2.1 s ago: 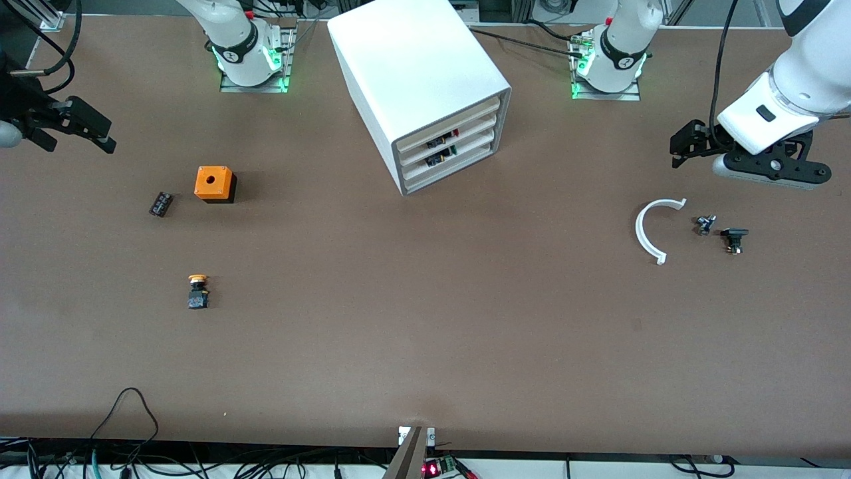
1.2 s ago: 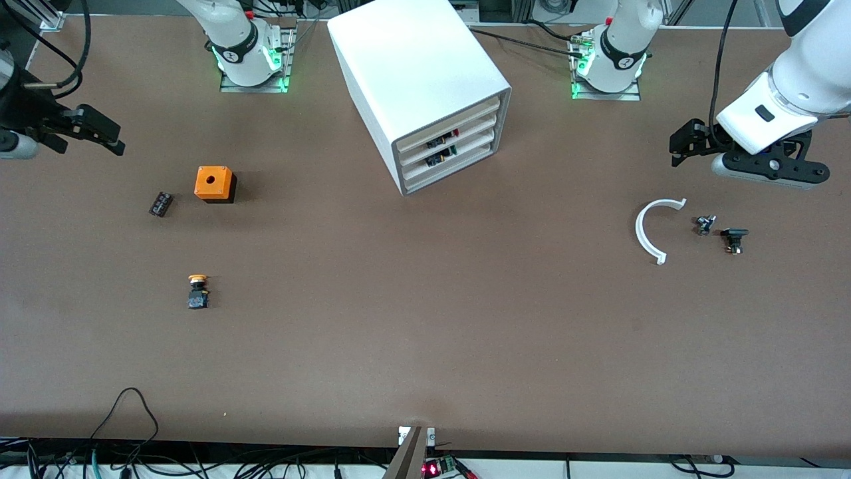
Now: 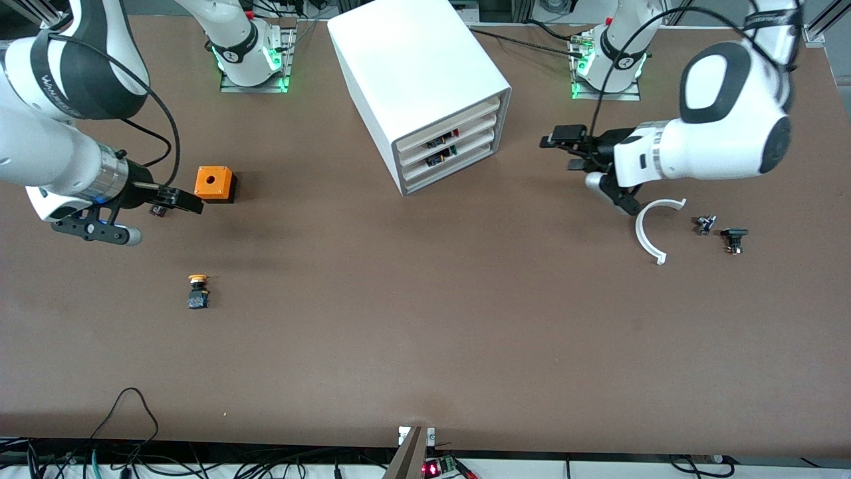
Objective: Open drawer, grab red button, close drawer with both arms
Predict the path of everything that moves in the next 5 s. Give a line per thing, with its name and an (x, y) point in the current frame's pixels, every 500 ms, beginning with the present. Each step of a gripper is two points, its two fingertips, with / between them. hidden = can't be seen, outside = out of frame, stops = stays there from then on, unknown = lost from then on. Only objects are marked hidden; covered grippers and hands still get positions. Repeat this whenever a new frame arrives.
red push button: (443, 137) (443, 137) (443, 137) (443, 137) (443, 137) (455, 158) (470, 184) (484, 202) stops
white drawer: (429, 110) (429, 110) (429, 110) (429, 110) (429, 110) (440, 129) (454, 152) (467, 170) stops
robot's left gripper: (542, 143)/(567, 164) (506, 139)/(520, 161) (479, 140)/(484, 154) (465, 128)/(468, 141) (465, 130)/(466, 133) (471, 143)/(472, 146) (496, 180)/(496, 182) (509, 198)/(510, 200) (512, 197)/(516, 207) (542, 197)/(563, 211) (589, 203)/(628, 216)
robot's right gripper: (156, 200)/(198, 209) (194, 201)/(233, 218) (242, 209)/(277, 233) (269, 215)/(301, 245) (286, 222)/(313, 256) (309, 228)/(331, 265) (352, 223)/(372, 261) (411, 202)/(435, 234) (445, 187)/(468, 218) (462, 188)/(483, 217) (467, 202)/(479, 219)

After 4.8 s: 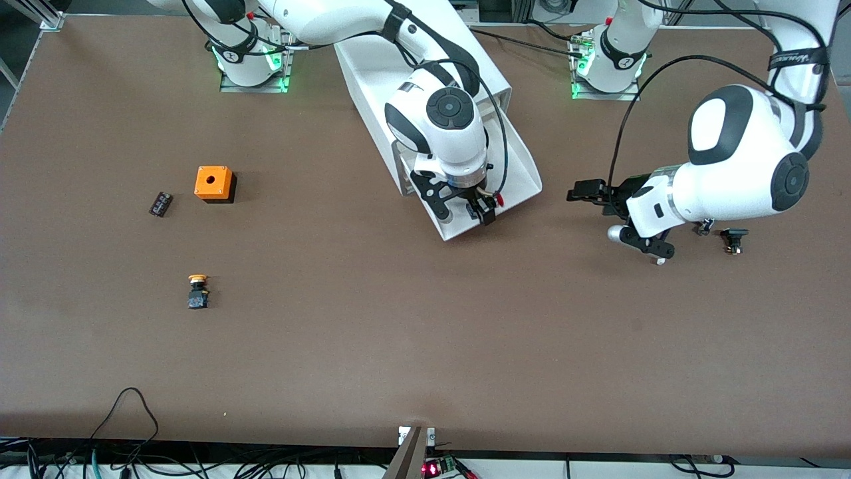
red push button: (485, 204) (488, 204) (477, 207) (413, 223) (331, 244) (256, 268) (245, 282) (239, 290) stops
white drawer: (468, 172) (468, 172) (468, 172) (468, 172) (468, 171) (463, 164) (445, 136) (433, 117) (430, 111) stops
robot's left gripper: (569, 196)/(601, 210) (625, 213)/(671, 227) (626, 218)/(675, 224) (565, 241)/(604, 233) (506, 229)/(538, 217) (486, 220)/(517, 205) (459, 190)/(490, 176) (446, 173)/(477, 160) (440, 165)/(471, 151) (439, 158)/(470, 144) (466, 168)/(504, 156)
robot's right gripper: (464, 194)/(483, 221) (471, 205)/(480, 217) (463, 209)/(474, 221) (407, 226)/(422, 238) (303, 262)/(322, 268) (240, 287)/(258, 288) (227, 305)/(244, 303) (226, 304)/(241, 301) (223, 304)/(240, 301) (202, 307)/(238, 301) (167, 287)/(208, 288)

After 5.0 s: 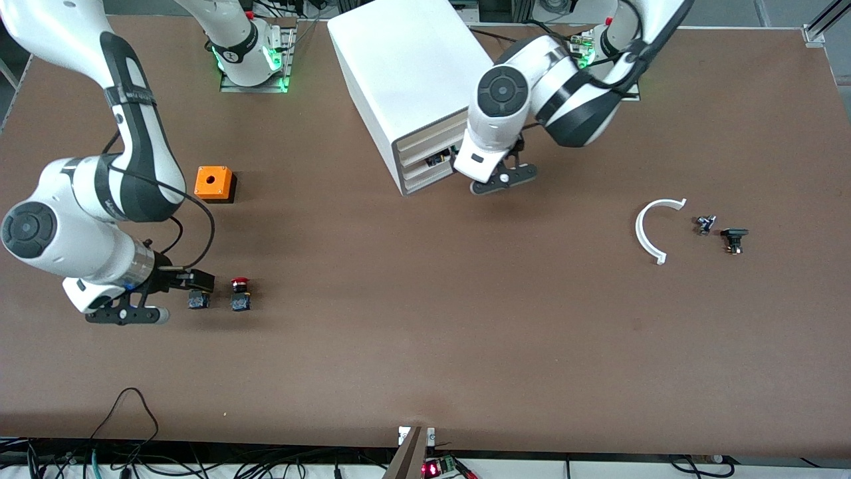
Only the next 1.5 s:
robot's left gripper: (466, 168)/(503, 156) (526, 187)/(572, 186) (590, 189)/(643, 195) (683, 183)/(735, 193)
robot's right gripper: (167, 287)/(208, 288) (134, 248)/(178, 253) (100, 218)/(150, 224) (89, 197)/(141, 202)

